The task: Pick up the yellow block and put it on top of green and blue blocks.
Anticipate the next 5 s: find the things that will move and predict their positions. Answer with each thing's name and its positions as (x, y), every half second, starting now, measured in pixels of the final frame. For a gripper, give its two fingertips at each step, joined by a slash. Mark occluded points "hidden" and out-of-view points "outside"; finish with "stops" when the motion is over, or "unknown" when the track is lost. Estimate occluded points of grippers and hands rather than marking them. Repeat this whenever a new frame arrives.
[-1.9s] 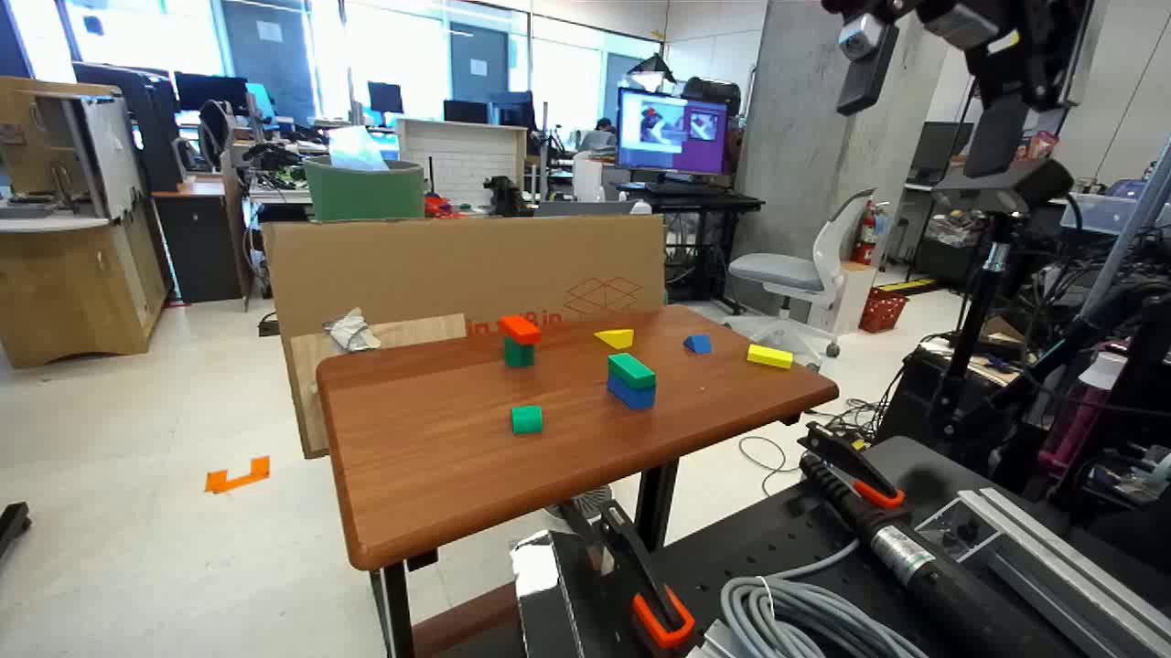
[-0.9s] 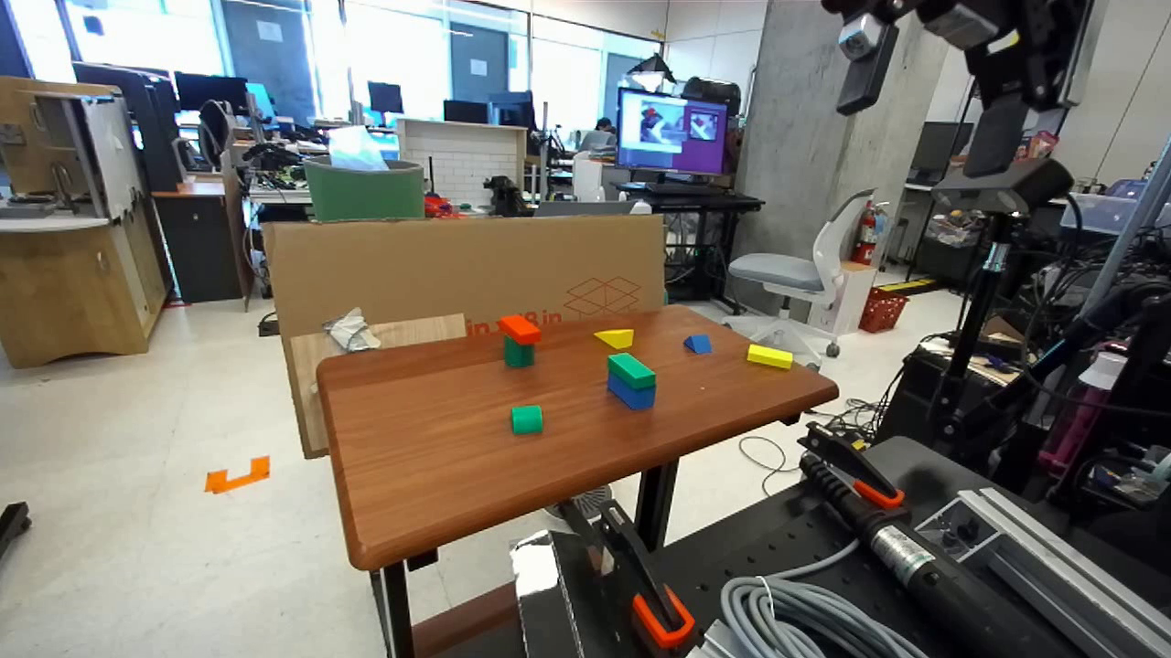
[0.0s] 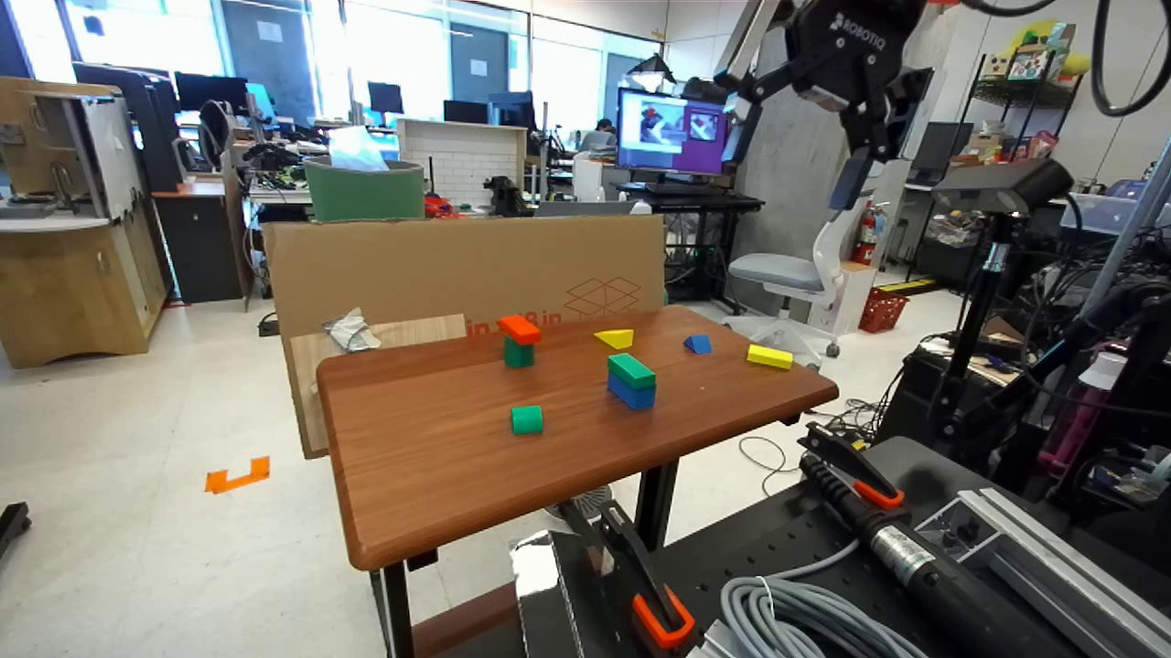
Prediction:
yellow rectangular block: (770, 356) (770, 356) (770, 356) (770, 356) (770, 356) (770, 356) (770, 356) (770, 356) (761, 354) (743, 351) (724, 347)
gripper: (840, 207)/(739, 167) (803, 219)/(723, 206) (796, 257)/(734, 254) (806, 294)/(755, 304) (811, 316)/(777, 344) (807, 327)/(783, 362) (798, 329)/(780, 365) (775, 337)/(761, 371) (778, 355)/(772, 380) (780, 361)/(779, 371) (755, 355)/(751, 363)

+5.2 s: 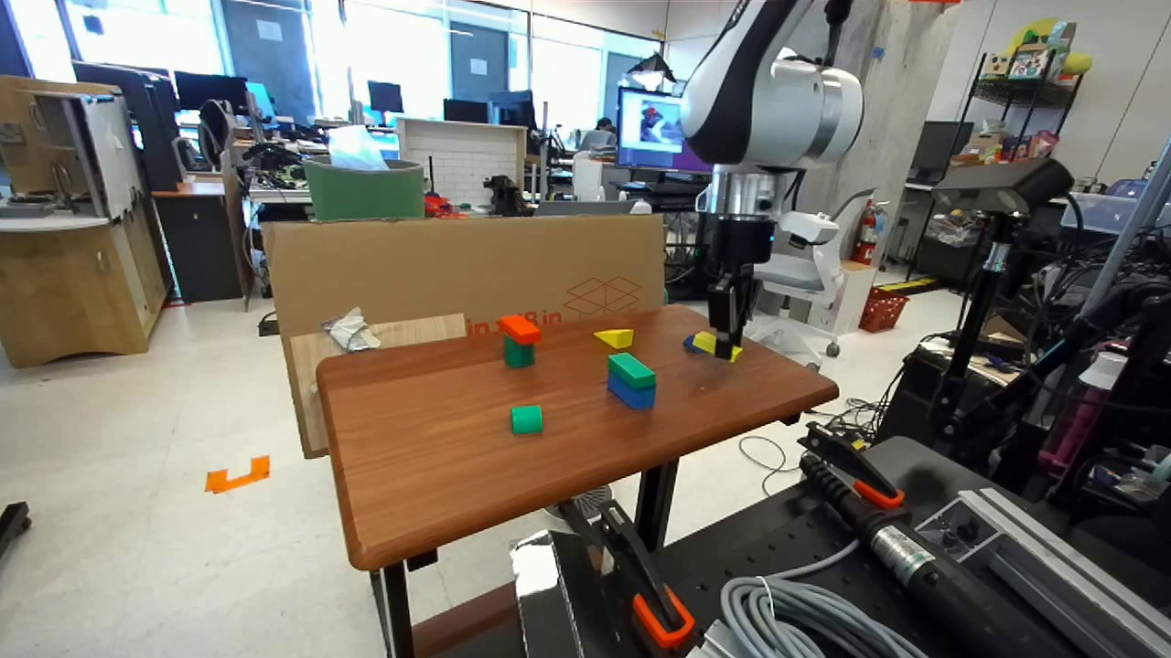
yellow rectangular block: (717, 345) (686, 354) (635, 314) (643, 308) (655, 319) (669, 340) (679, 355) (677, 353) (658, 346) (642, 346) (634, 353)
gripper: (733, 354)/(726, 359) (705, 368)/(689, 369) (652, 331)/(628, 325) (645, 312)/(618, 305) (684, 345)/(657, 344) (677, 356)/(651, 356) (695, 366)/(670, 370) (693, 361)/(670, 368) (676, 347)/(653, 354) (659, 352)/(637, 359) (650, 360)/(627, 367)

